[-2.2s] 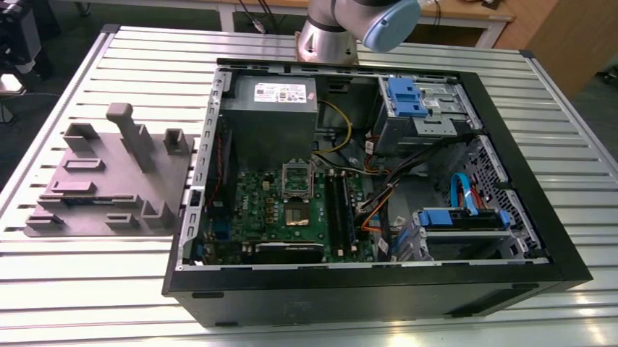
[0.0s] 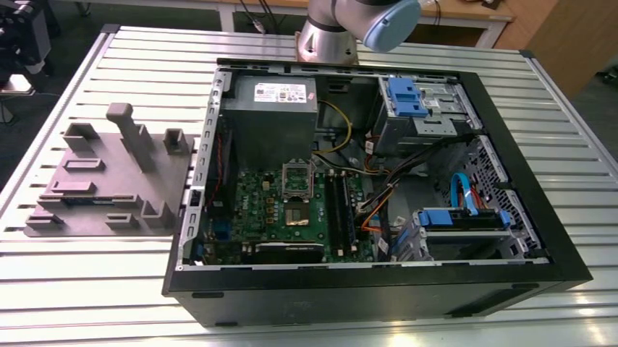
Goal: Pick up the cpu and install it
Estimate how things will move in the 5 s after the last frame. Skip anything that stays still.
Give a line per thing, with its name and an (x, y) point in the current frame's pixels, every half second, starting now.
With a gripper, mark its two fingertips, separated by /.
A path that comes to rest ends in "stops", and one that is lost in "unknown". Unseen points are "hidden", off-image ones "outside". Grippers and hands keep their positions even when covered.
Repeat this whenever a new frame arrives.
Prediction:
square silver CPU chip: (14, 85) (15, 85) (17, 85) (17, 84) (16, 81) (13, 77) (11, 74) (9, 72) stops
gripper: (48, 97)/(16, 97) (49, 97)/(18, 97) (50, 97)/(18, 97) (50, 97)/(18, 97) (48, 95)/(16, 95) (46, 91)/(13, 91) (44, 89)/(11, 89) (41, 84)/(7, 84) stops

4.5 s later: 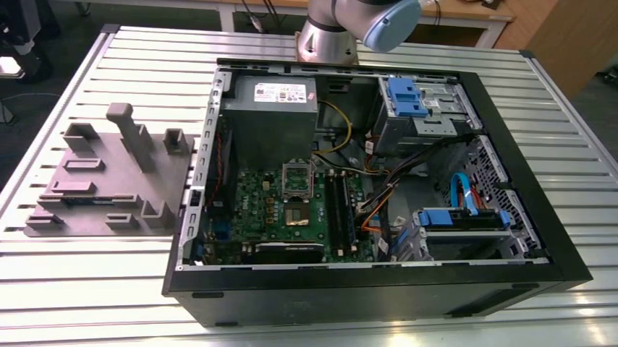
square silver CPU chip: (7, 67) (9, 67) (11, 67) (13, 67) (15, 67) (17, 68) (20, 69) (23, 69) (27, 70) (36, 71) (45, 71)
gripper: (38, 81)/(5, 81) (41, 81)/(7, 81) (44, 81)/(10, 81) (45, 81)/(11, 81) (47, 81)/(13, 81) (49, 81)/(16, 81) (51, 81)/(17, 81) (53, 81)/(19, 81) (57, 83)/(24, 83) (65, 83)/(32, 83) (75, 83)/(42, 83)

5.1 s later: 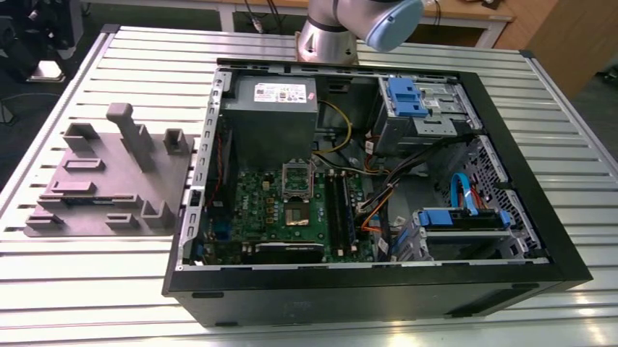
square silver CPU chip: (46, 71) (49, 73) (51, 73) (52, 73) (54, 73) (55, 73) (56, 73) stops
gripper: (76, 83)/(43, 83) (78, 84)/(45, 84) (80, 86)/(47, 86) (82, 86)/(49, 86) (83, 86)/(50, 86) (83, 86)/(50, 86) (85, 86)/(52, 86) stops

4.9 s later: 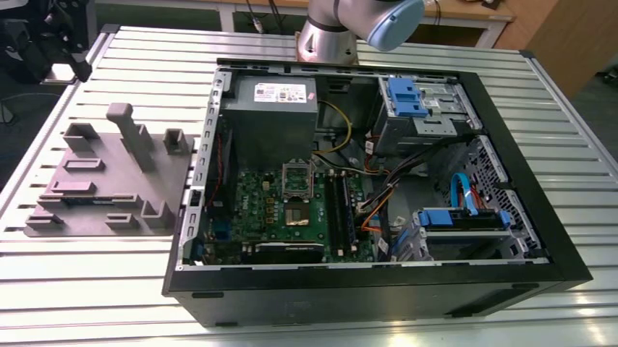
square silver CPU chip: (60, 73) (61, 74) (63, 74) (65, 74) (67, 74) (72, 74) (76, 74) (80, 74) (83, 74) stops
gripper: (88, 86)/(55, 86) (89, 86)/(57, 86) (91, 86)/(58, 86) (92, 86)/(60, 86) (96, 86)/(63, 86) (100, 86)/(67, 86) (104, 86)/(71, 86) (107, 86)/(74, 86) (109, 86)/(76, 86) stops

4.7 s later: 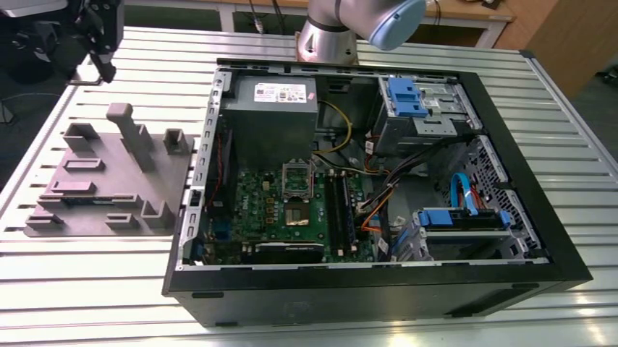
square silver CPU chip: (86, 74) (88, 74) (89, 74) (91, 75) (92, 75) (93, 75) (95, 75) (98, 75) (100, 75) (103, 76) (106, 76)
gripper: (112, 86)/(79, 86) (114, 86)/(81, 86) (116, 86)/(83, 86) (117, 86)/(85, 86) (119, 87)/(86, 87) (120, 87)/(87, 87) (121, 87)/(88, 87) (123, 87)/(91, 87) (126, 87)/(94, 87) (129, 87)/(97, 87) (132, 87)/(100, 87)

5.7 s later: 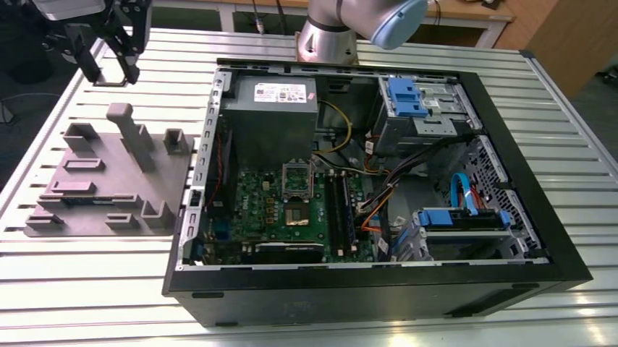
square silver CPU chip: (110, 76) (110, 77) (113, 78) (117, 79) (120, 79) (123, 80) (127, 80) (132, 80) (138, 81) (144, 81) (148, 82)
gripper: (136, 87)/(103, 87) (136, 88)/(103, 88) (136, 90)/(103, 90) (142, 90)/(109, 90) (148, 90)/(116, 90) (152, 90)/(120, 90) (152, 90)/(120, 90) (155, 90)/(122, 90) (160, 90)/(128, 90) (167, 90)/(135, 90) (171, 90)/(139, 90)

